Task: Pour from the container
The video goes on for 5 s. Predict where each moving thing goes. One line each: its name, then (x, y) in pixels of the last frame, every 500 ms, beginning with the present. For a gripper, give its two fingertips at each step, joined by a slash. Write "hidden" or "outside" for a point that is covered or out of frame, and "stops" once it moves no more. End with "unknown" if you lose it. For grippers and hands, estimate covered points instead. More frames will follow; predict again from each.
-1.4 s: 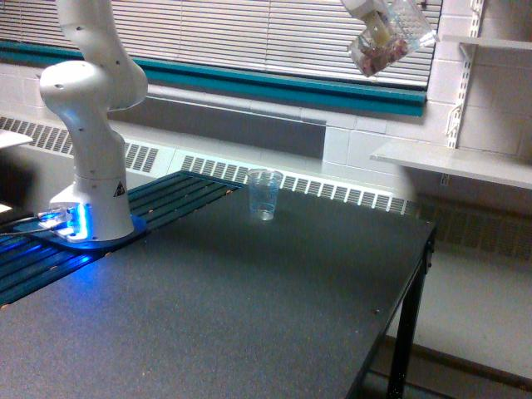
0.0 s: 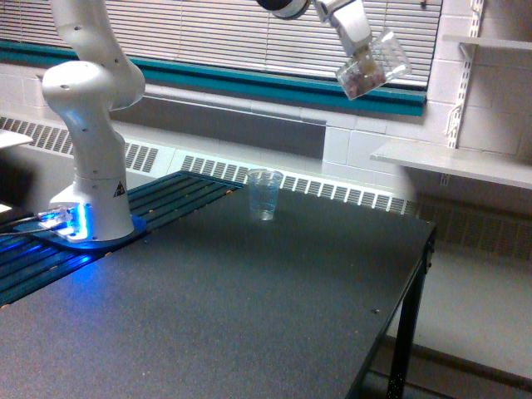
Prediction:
clear glass container: (373, 66) (341, 84) (309, 103) (287, 116) (271, 124) (256, 132) (249, 139) (247, 144) (246, 149) stops
small reddish beads: (362, 85) (332, 101) (302, 118) (280, 129) (264, 136) (248, 143) (241, 148) (241, 153) (241, 157) (250, 165) (263, 200)
gripper: (370, 74)/(369, 74) (341, 86)/(341, 87) (306, 108)/(305, 108) (280, 128)/(279, 128) (264, 135)/(264, 135) (252, 138)/(251, 138) (244, 144)/(243, 143) (237, 152)/(236, 151) (243, 153)/(242, 152) stops

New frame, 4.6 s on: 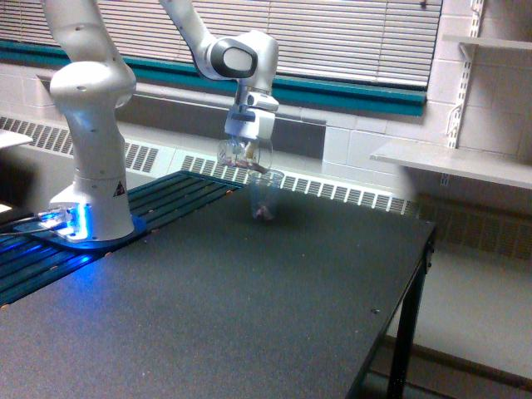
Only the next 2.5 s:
clear glass container: (245, 154) (247, 152) (247, 153) (251, 152) (253, 151) (255, 148)
small reddish beads: (253, 167) (265, 208) stops

